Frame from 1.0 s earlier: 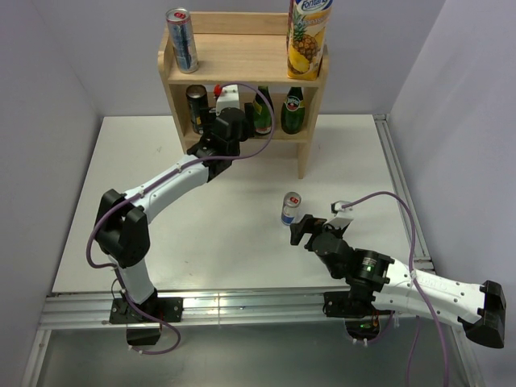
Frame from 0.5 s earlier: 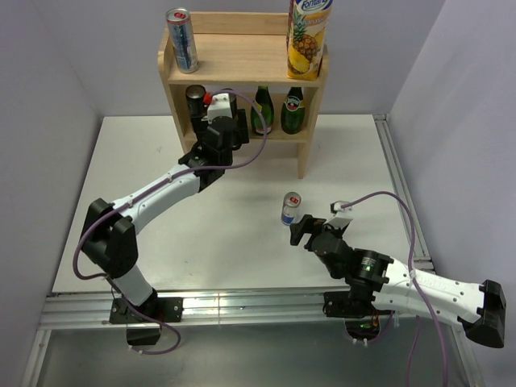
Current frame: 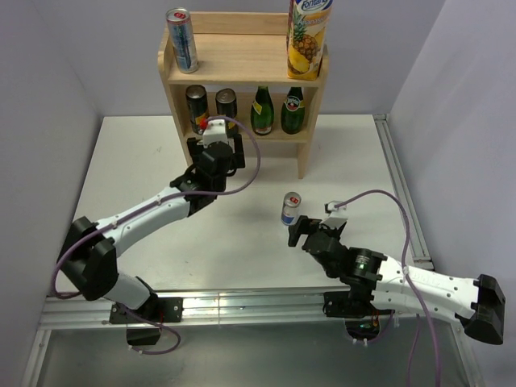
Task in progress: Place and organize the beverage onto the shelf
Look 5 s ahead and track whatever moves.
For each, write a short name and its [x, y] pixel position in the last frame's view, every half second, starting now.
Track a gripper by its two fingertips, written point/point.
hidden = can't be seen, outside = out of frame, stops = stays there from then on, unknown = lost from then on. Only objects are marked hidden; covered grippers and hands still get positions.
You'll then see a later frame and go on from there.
blue and silver Red Bull can: [290, 208] [290, 208] [289, 207] [281, 198] [258, 162] [238, 102] [250, 69] [254, 62] [246, 55] [239, 46] [232, 43]
robot's left gripper: [206, 150]/[235, 148] [199, 191]/[228, 189] [191, 207]/[220, 205] [182, 211]/[211, 207] [175, 212]/[205, 207] [172, 212]/[202, 206] [171, 212]/[200, 206] stops
robot's right gripper: [290, 227]/[316, 229] [271, 218]/[298, 219] [274, 209]/[299, 212] [275, 206]/[291, 207] [242, 165]/[261, 164] [215, 99]/[239, 96] [238, 71]/[261, 70] [237, 70]/[258, 69] [230, 65]/[252, 64] [227, 62]/[248, 62] [216, 57]/[237, 58]

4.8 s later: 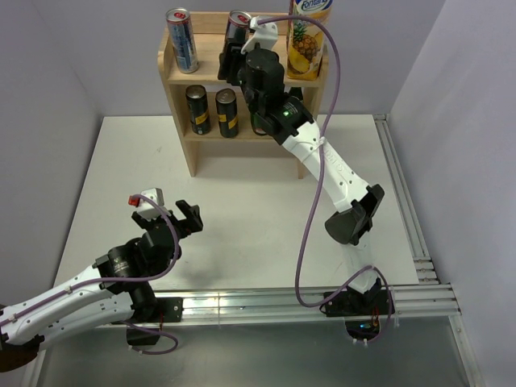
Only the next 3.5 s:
blue and silver Red Bull can: [234, 44] [228, 42] [219, 42] stops
robot's left gripper: [168, 213]/[196, 206] [168, 214]/[196, 207] [168, 214]/[196, 207] [168, 214]/[196, 207] [168, 214]/[196, 207] [169, 214]/[197, 207] [164, 203]/[192, 196] [160, 205]/[189, 197]
robot's right gripper: [219, 58]/[240, 59] [212, 56]/[233, 57] [205, 61]/[230, 61] [205, 67]/[231, 66] [210, 88]/[237, 87] [250, 185]/[279, 178] [303, 202]/[329, 202] [304, 204]/[330, 202]

